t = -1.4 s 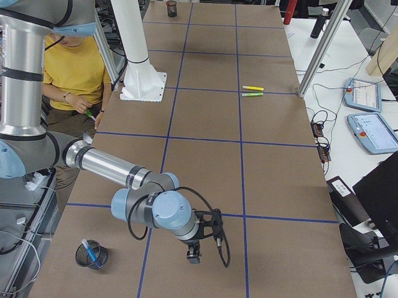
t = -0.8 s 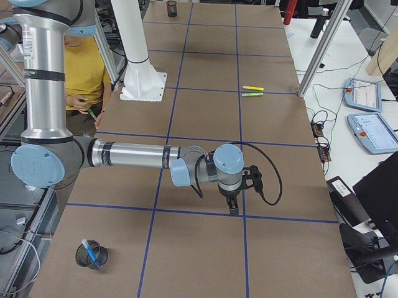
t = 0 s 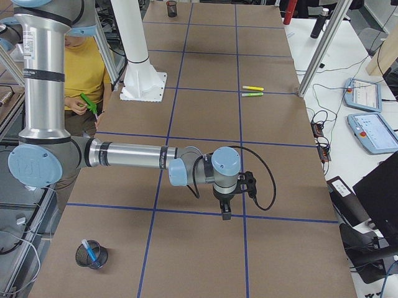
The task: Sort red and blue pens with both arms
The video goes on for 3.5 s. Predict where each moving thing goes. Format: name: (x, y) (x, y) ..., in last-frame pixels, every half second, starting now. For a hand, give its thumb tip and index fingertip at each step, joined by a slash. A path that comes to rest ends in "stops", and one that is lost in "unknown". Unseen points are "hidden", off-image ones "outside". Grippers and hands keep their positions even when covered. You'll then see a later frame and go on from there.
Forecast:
green-handled grabber tool: (91, 106) (91, 106) (91, 109) (90, 113) stops
hand on the left: (86, 103)/(86, 110) (88, 105)/(86, 110) (87, 109)/(86, 114) (85, 113)/(85, 119) outside outside outside outside

